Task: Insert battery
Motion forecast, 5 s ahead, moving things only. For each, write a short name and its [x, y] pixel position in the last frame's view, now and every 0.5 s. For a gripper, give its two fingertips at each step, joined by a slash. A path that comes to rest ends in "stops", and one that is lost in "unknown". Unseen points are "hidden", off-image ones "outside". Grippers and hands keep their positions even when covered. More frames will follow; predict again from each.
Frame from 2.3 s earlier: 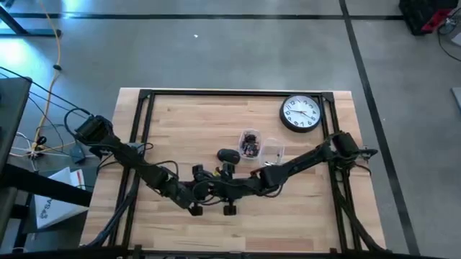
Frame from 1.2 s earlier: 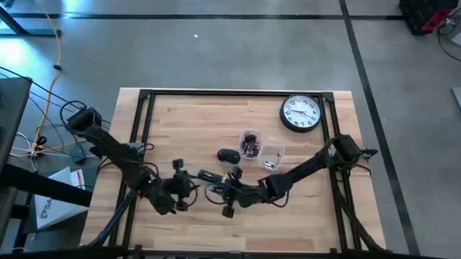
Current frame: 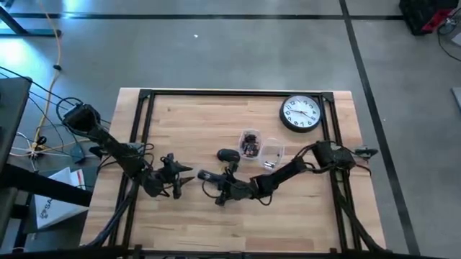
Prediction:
left gripper: [193, 169]/[194, 177] [194, 169]/[195, 177] [194, 169]/[195, 177] [194, 169]/[195, 177] [194, 169]/[195, 177] [193, 172]/[195, 181] [194, 173]/[195, 181] [197, 164]/[199, 171] [207, 150]/[208, 158] [199, 156]/[201, 163] [197, 161]/[199, 167]

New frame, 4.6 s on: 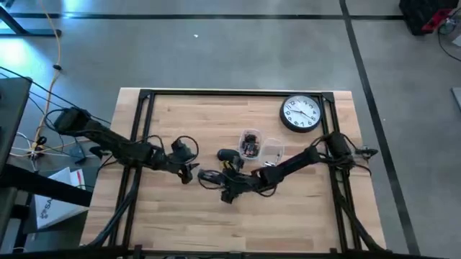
left gripper: [197, 158]/[200, 164] [197, 162]/[199, 168] [197, 167]/[198, 171] [197, 172]/[197, 175] stops

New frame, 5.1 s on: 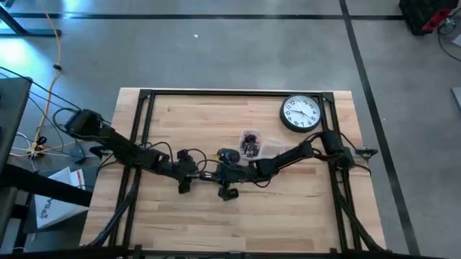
left gripper: [200, 173]/[200, 176] [200, 173]/[200, 176] [200, 173]/[200, 176] [200, 173]/[200, 176] [201, 173]/[201, 176] [207, 177]/[206, 186] [212, 185]/[210, 197] [212, 188]/[212, 197] [211, 185]/[212, 195] [210, 183]/[210, 194] [208, 182]/[209, 192]
right gripper: [207, 176]/[206, 178] [211, 176]/[210, 179] [213, 176]/[212, 179] [213, 176]/[212, 179] [209, 176]/[208, 179] [215, 186]/[216, 189] [221, 193]/[222, 196] [220, 191]/[221, 195] [218, 188]/[218, 193] stops

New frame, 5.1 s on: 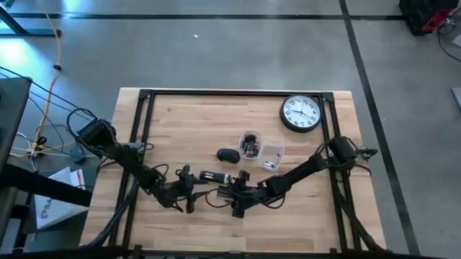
right gripper: [218, 186]/[217, 194] [219, 184]/[217, 192] [220, 181]/[217, 191] [209, 184]/[210, 193] [208, 187]/[209, 198] [208, 186]/[208, 199] [208, 184]/[207, 198] [207, 182]/[207, 198] stops

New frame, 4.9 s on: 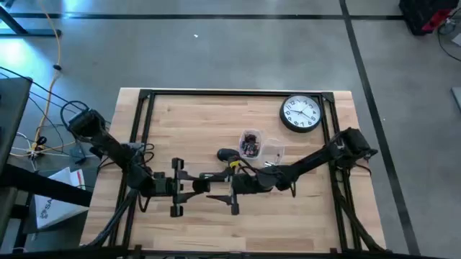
left gripper: [204, 179]/[204, 192] [203, 177]/[203, 188] [210, 174]/[206, 182] [210, 171]/[206, 180] [211, 171]/[207, 180] stops
right gripper: [206, 179]/[206, 196] [215, 177]/[215, 195] [228, 172]/[226, 185] [226, 173]/[224, 188] stops

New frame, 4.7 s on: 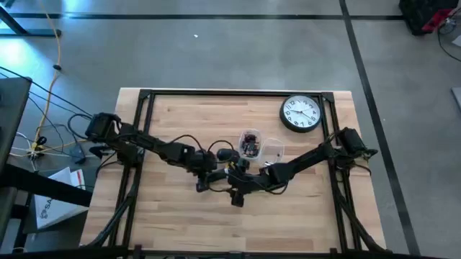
right gripper: [225, 174]/[223, 189] [225, 174]/[223, 189] [224, 174]/[222, 188] [221, 172]/[220, 185] [220, 171]/[220, 182] [221, 169]/[222, 180] [221, 169]/[222, 179] [221, 169]/[222, 179] [220, 169]/[221, 178] [222, 168]/[223, 177] [221, 164]/[224, 174]

